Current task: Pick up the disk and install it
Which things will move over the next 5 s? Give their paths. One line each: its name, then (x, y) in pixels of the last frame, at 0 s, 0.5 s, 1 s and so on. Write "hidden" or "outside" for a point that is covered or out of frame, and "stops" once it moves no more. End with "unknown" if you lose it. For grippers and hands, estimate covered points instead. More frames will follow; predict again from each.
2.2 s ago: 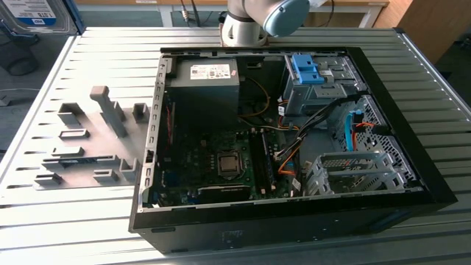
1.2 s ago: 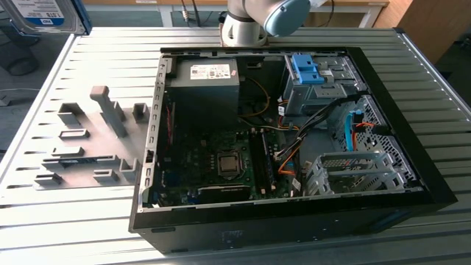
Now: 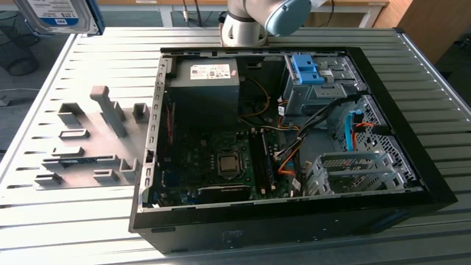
hard disk in blue caddy: (57, 12) (62, 12) (67, 12) (72, 12) (77, 12) (82, 12) (87, 12) (92, 12) (98, 12) (103, 12) (103, 12)

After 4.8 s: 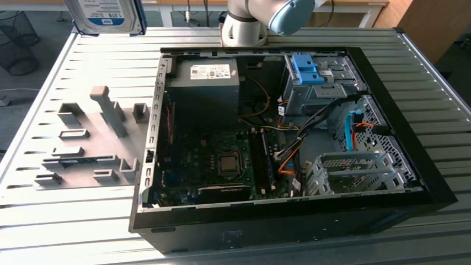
hard disk in blue caddy: (103, 12) (103, 12) (103, 12) (102, 13) (104, 13) (106, 13) (108, 14) (111, 14) (116, 14) (121, 14) (125, 14)

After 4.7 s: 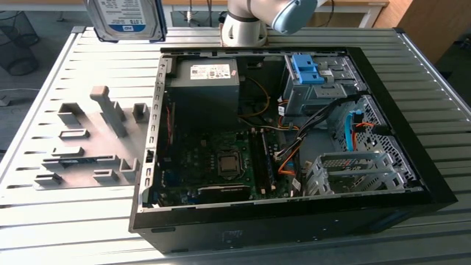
hard disk in blue caddy: (124, 14) (126, 14) (128, 15) (129, 15) (130, 15) (131, 15) (132, 15) (143, 15) (155, 15) (166, 15) (177, 15)

